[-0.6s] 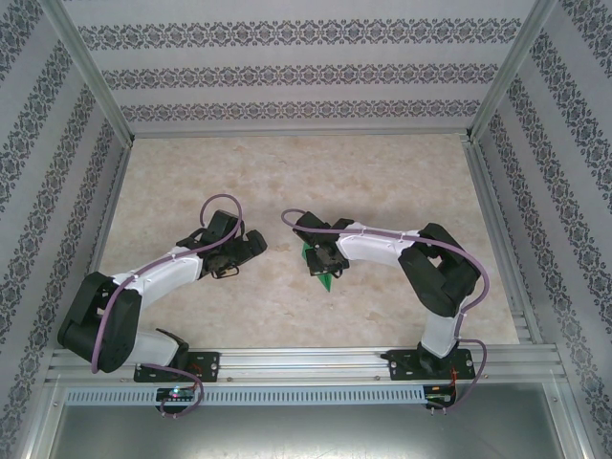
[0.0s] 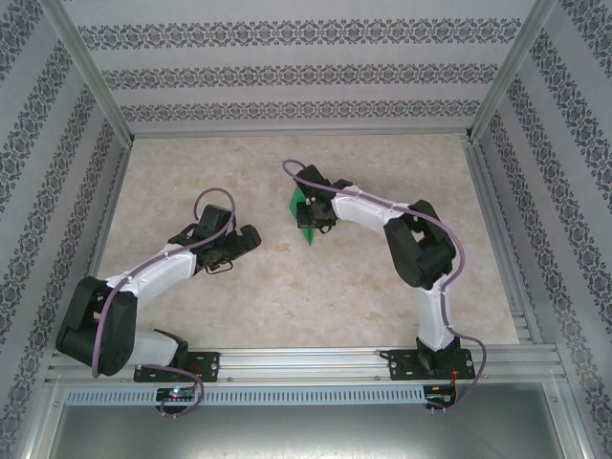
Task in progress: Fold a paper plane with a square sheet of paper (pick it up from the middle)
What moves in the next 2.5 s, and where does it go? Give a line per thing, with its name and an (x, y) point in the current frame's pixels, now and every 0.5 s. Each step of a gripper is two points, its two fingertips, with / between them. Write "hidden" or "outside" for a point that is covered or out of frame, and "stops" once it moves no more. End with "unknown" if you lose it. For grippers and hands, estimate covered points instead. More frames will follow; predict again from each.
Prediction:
robot's left gripper: (226, 255)/(254, 240) (227, 249)/(255, 235) (213, 233)/(244, 219) (166, 217)/(200, 205) (170, 227)/(204, 222) (182, 223)/(214, 223)
robot's right gripper: (307, 222)/(309, 222) (304, 223)/(307, 223) (300, 206)/(315, 207) (389, 189)/(425, 196) (408, 212)/(442, 218) (398, 210)/(430, 211)

